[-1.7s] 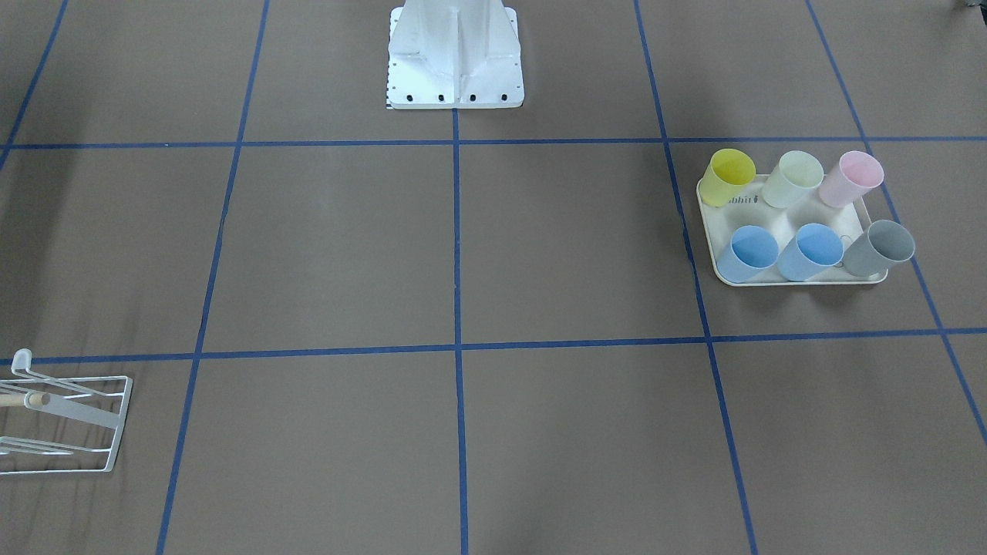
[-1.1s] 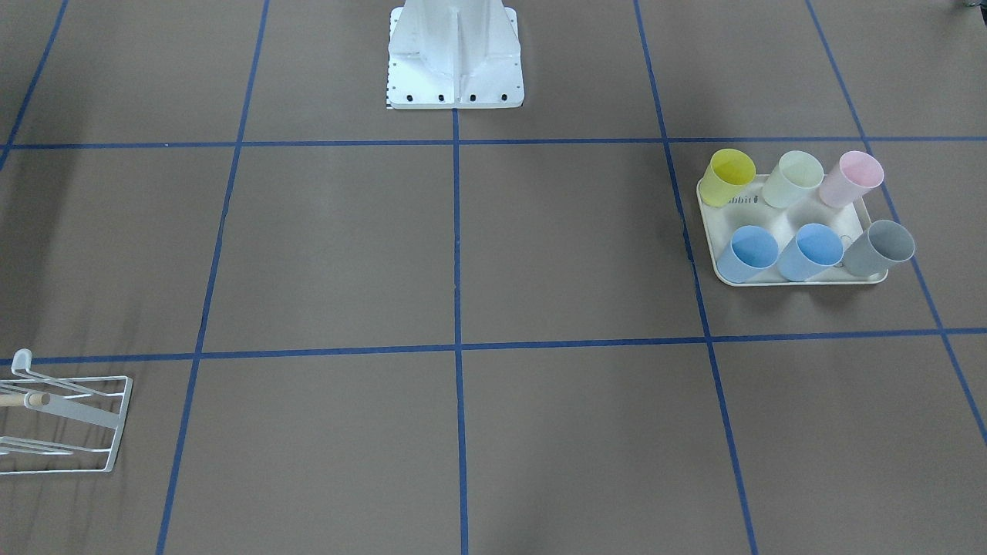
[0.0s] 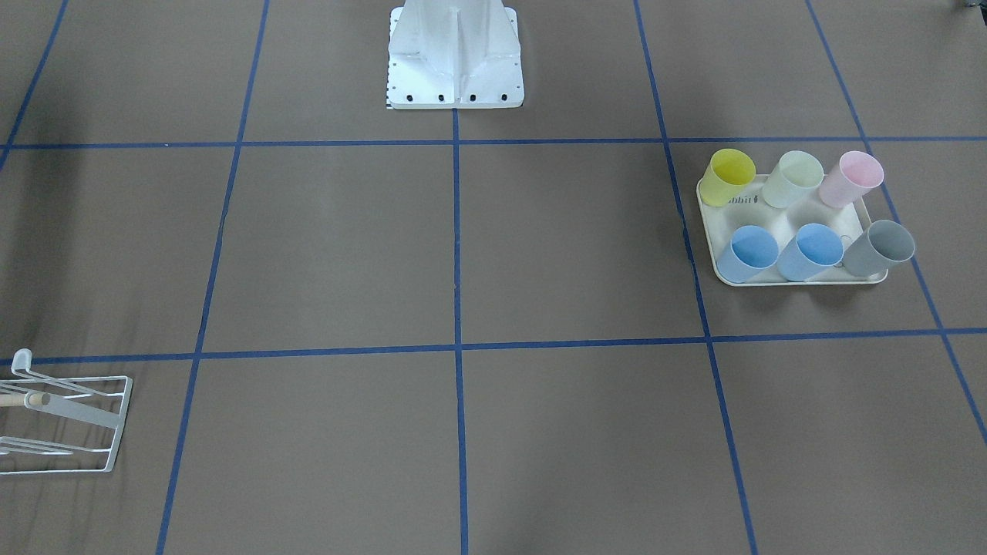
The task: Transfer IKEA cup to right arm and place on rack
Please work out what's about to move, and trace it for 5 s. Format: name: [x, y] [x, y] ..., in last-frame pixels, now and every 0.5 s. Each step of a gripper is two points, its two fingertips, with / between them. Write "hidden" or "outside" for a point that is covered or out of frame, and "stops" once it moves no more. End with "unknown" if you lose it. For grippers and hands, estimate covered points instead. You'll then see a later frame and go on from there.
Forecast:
grey cup: [879, 248] [879, 248] [879, 248] [879, 248] [879, 248] [879, 248] [879, 248] [877, 248] [871, 248] [913, 249] [940, 230]
robot's left gripper: outside outside outside outside/[968, 226] outside/[933, 239] [960, 262]/[903, 242] [925, 262]/[898, 251] [916, 261]/[896, 252] [903, 255]/[902, 255] [954, 253]/[952, 253] outside
robot's right gripper: outside outside outside [72, 212]/outside [122, 204]/[53, 223] [126, 203]/[57, 222] [126, 203]/[57, 222] [126, 204]/[57, 223] [126, 204]/[57, 223] [135, 204]/[66, 226] [177, 205]/[109, 244]

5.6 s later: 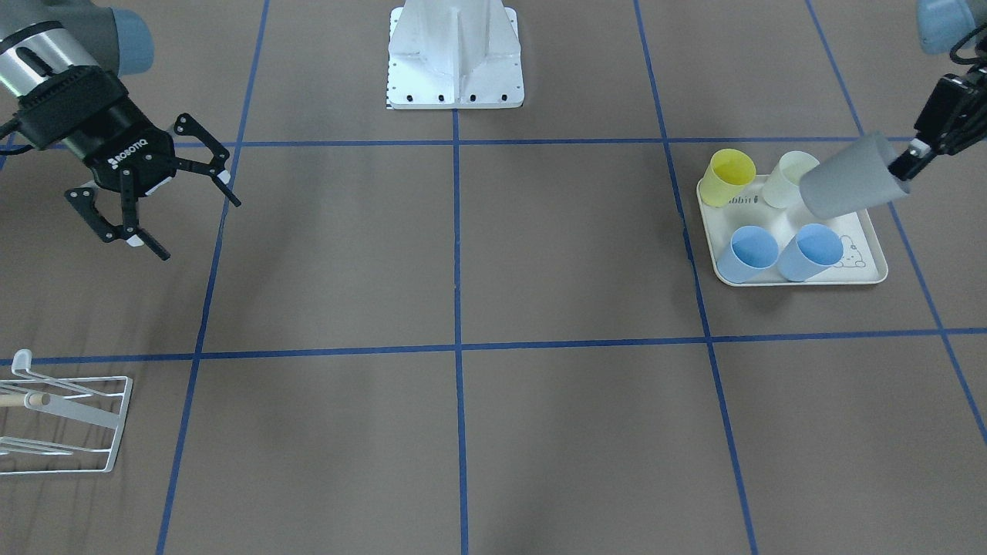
grey cup: [853, 179] [736, 163] [619, 148] [515, 133] [495, 125] [476, 117] [472, 118] stops
robot's left gripper: [891, 174]/[891, 174] [733, 156]/[732, 156] [605, 154]/[604, 154] [553, 131]/[553, 131] [528, 122]/[527, 122] [515, 119]/[514, 119] [509, 121]/[508, 121] stops
robot's right gripper: [239, 208]/[174, 255] [341, 192]/[283, 237] [451, 138]/[402, 176] [466, 132]/[422, 158] [469, 133]/[426, 159] [470, 133]/[427, 159] [470, 133]/[428, 158] [470, 132]/[430, 156] [473, 129]/[434, 152] stops

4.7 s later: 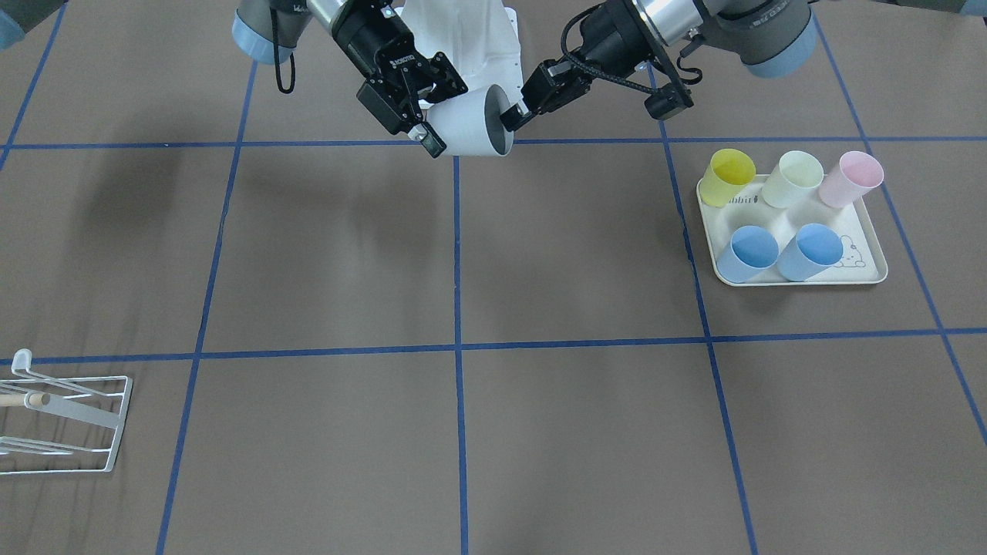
grey cup: [469, 122] [468, 123] [441, 142] [349, 210] [256, 277] [117, 336] hidden hidden hidden hidden hidden
robot's left gripper: [507, 124]/[506, 124] [509, 122]/[502, 121] [548, 121]/[516, 107] [645, 151]/[610, 130] [745, 184]/[702, 156] [758, 184]/[714, 155] stops
robot's right gripper: [472, 133]/[440, 152] [469, 137]/[439, 154] [466, 139]/[436, 155] [422, 178]/[386, 194] [299, 267]/[253, 280] [109, 326]/[63, 345] outside outside outside outside outside

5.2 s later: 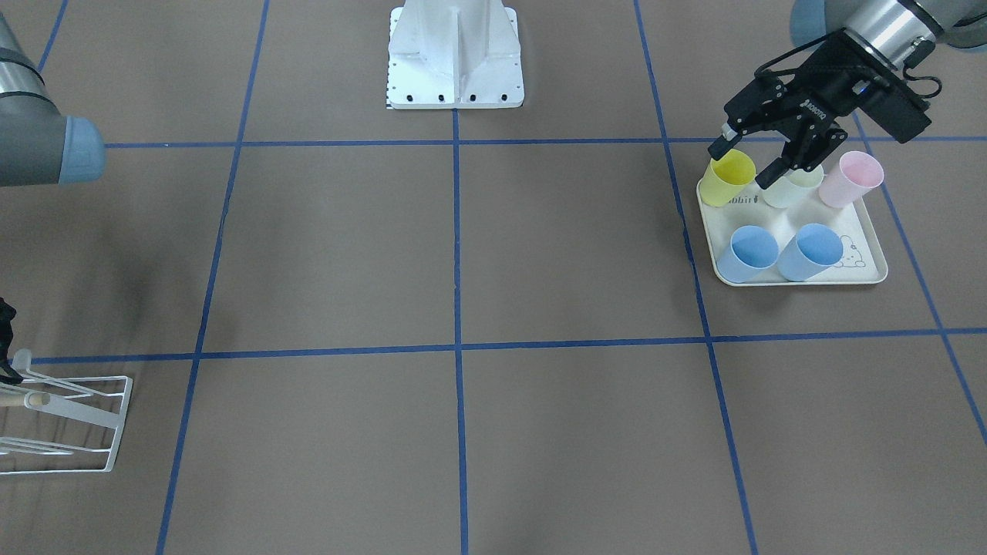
robot's left gripper: [758, 184]/[714, 156] [759, 185]/[714, 157] [758, 186]/[714, 159] [758, 187]/[714, 160] [757, 187]/[713, 160] [757, 186]/[714, 159] [827, 194]/[775, 165] [917, 198]/[852, 173] [934, 197]/[868, 177] [918, 213]/[857, 198] [886, 244]/[830, 229]
robot's right gripper: outside outside outside outside outside outside outside [51, 299]/outside [155, 248]/[76, 283] [200, 234]/[130, 268] [203, 233]/[133, 268]

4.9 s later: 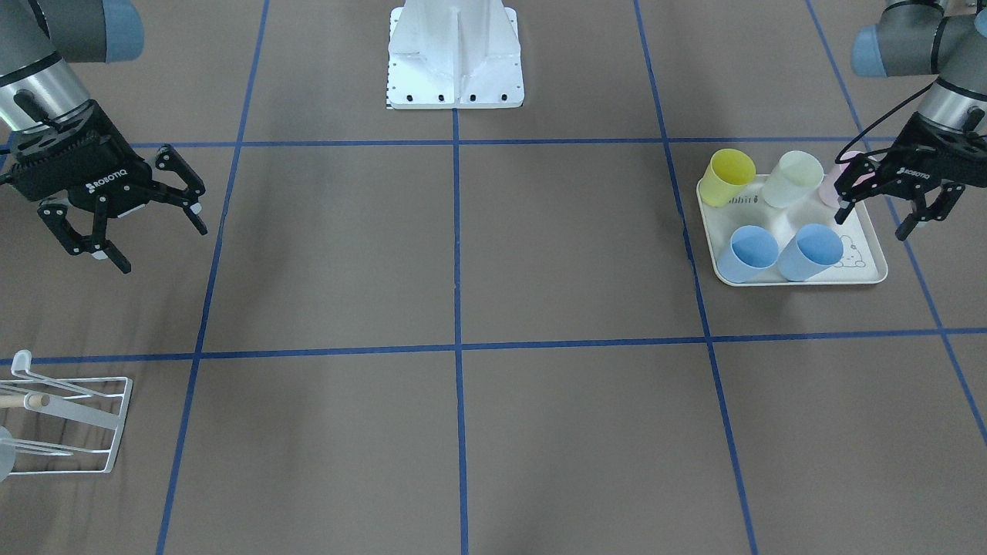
light blue cup: [811, 251] [811, 251] [811, 251] [812, 239] [815, 211] [818, 182] [758, 131] [650, 61] [576, 58] [509, 69] [476, 79]
robot's left gripper: [898, 237]/[841, 222] [873, 254]/[821, 241] [853, 263]/[827, 256] [839, 260]/[837, 259] [838, 249]/[837, 249] [885, 220]/[884, 219] [813, 124]/[812, 124] [697, 66]/[696, 66] [596, 69]/[596, 68] [536, 82]/[536, 82] [515, 87]/[515, 87]
robot's right gripper: [203, 233]/[133, 268] [203, 233]/[133, 268] [203, 233]/[133, 268] [203, 233]/[134, 268] [209, 229]/[139, 266] [252, 218]/[184, 263] [323, 199]/[264, 244] [413, 162]/[367, 207] [442, 139]/[404, 180] [454, 118]/[420, 159] [459, 107]/[428, 147]

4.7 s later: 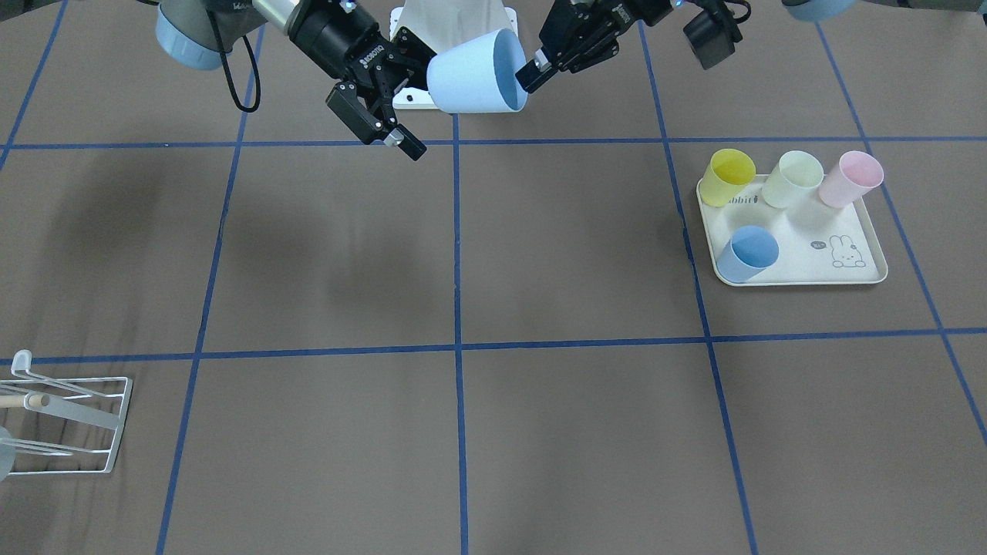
light blue cup: [478, 74] [474, 83] [469, 92] [466, 100] [466, 99] [449, 116] [424, 142] [400, 167] [290, 222] [163, 283] [60, 292]
robot's left gripper: [524, 84]/[523, 84] [513, 91]/[512, 90] [511, 103]/[511, 103] [510, 109]/[510, 109] [508, 110]/[508, 110] [506, 104]/[505, 104] [551, 114]/[518, 90] [626, 143]/[586, 117] [641, 150]/[600, 125] stops
robot's right gripper: [457, 112]/[423, 153] [461, 104]/[430, 144] [464, 101]/[433, 141] [464, 100]/[434, 139] [465, 106]/[440, 139] [465, 110]/[444, 138] [462, 112]/[440, 140] [408, 168]/[382, 194] [294, 242]/[259, 265] [162, 291]/[124, 304] outside

